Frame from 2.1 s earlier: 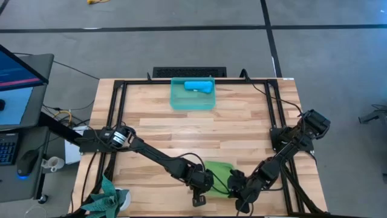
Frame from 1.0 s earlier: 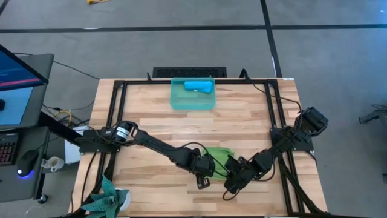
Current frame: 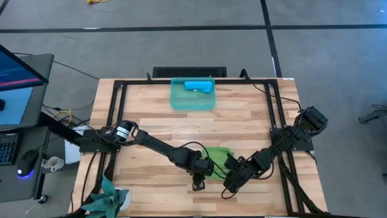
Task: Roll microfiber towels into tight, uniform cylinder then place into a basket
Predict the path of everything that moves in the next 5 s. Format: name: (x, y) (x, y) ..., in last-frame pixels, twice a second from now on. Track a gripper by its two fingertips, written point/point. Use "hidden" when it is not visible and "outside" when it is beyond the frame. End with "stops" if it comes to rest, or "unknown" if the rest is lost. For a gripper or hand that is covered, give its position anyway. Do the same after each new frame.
robot's left gripper: (201, 174)/(201, 179) (204, 178)/(204, 183) (212, 177)/(211, 182) (207, 170)/(207, 174) stops
robot's right gripper: (229, 178)/(230, 178) (230, 177)/(230, 177) (229, 177)/(230, 177) (229, 178)/(230, 177) (225, 179)/(226, 175) (227, 179)/(228, 174) (228, 179)/(228, 174) (226, 177)/(226, 172) (229, 184)/(228, 179) (231, 187)/(231, 182) (233, 187)/(233, 182)

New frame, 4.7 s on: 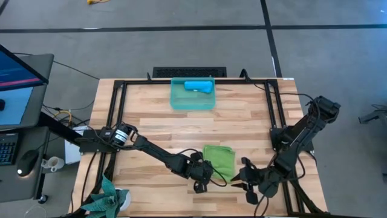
robot's left gripper: (206, 171)/(206, 175) (206, 171)/(206, 175) (206, 171)/(206, 175) (206, 171)/(206, 175) (206, 171)/(206, 175) (206, 171)/(206, 175) (206, 171)/(207, 175) (206, 171)/(207, 175) (207, 170)/(208, 178) (208, 170)/(208, 178) (210, 176)/(209, 184)
robot's right gripper: (232, 187)/(231, 181) (234, 189)/(233, 184) (226, 188)/(226, 183) (229, 194)/(228, 188) (226, 189)/(225, 184) (223, 184)/(222, 179) (224, 176)/(225, 171) stops

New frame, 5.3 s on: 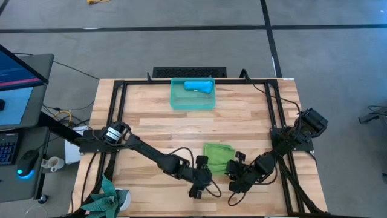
robot's left gripper: (213, 176)/(211, 184) (207, 166)/(207, 174) (205, 167)/(206, 175) stops
robot's right gripper: (226, 174)/(226, 170) (226, 175)/(226, 170) (226, 175)/(227, 171) (226, 175)/(226, 171) (225, 177)/(226, 170) (225, 178)/(227, 169) (225, 181)/(226, 172) (226, 180)/(227, 171) (227, 179)/(228, 170) (228, 177)/(229, 167) (230, 169)/(230, 159)

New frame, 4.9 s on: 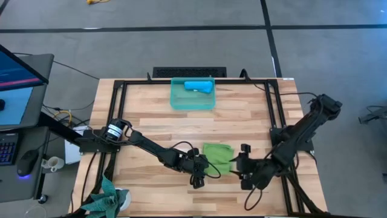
robot's right gripper: (230, 172)/(230, 162) (234, 169)/(233, 159) (234, 193)/(233, 182) (231, 189)/(230, 179) (225, 183)/(224, 174) (223, 176)/(223, 167) (226, 176)/(226, 167) (226, 174)/(226, 171) stops

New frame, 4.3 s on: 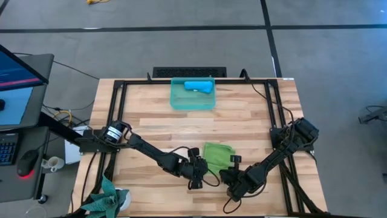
green microfiber towel: (219, 159) (219, 160) (219, 160) (218, 160) (219, 161) (219, 162) (217, 169) (212, 180) (207, 181) (205, 178) (203, 178)
robot's left gripper: (206, 164)/(207, 172) (205, 163)/(206, 171) (206, 166)/(206, 174) (207, 171)/(206, 179) (207, 166)/(207, 173) (206, 165)/(206, 172) (205, 174)/(205, 175) (196, 196)/(196, 197) (192, 191)/(193, 192) stops
robot's right gripper: (227, 174)/(227, 173) (227, 174)/(227, 173) (227, 176)/(227, 175) (228, 177)/(228, 176) (228, 177)/(228, 176) (228, 177)/(228, 176) (230, 181)/(230, 180) (228, 204)/(228, 203) (222, 193)/(222, 192) (216, 181)/(216, 181) (215, 181)/(215, 180)

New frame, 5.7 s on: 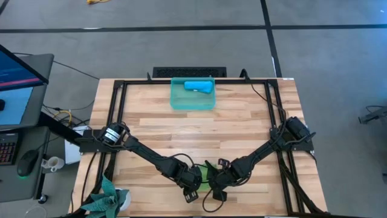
robot's left gripper: (191, 185)/(193, 190) (192, 183)/(194, 189) (190, 179)/(191, 186) (194, 193)/(194, 201) (198, 191)/(197, 199) (193, 181)/(193, 188) (190, 182)/(190, 189) stops
robot's right gripper: (215, 180)/(215, 180) (215, 180)/(215, 179) (214, 180)/(214, 179) (214, 180)/(214, 179) (214, 180)/(214, 180) (214, 180)/(214, 179) (214, 183)/(215, 181) (215, 178)/(216, 173) (224, 168)/(225, 163) (219, 182)/(218, 176) (214, 185)/(212, 178)

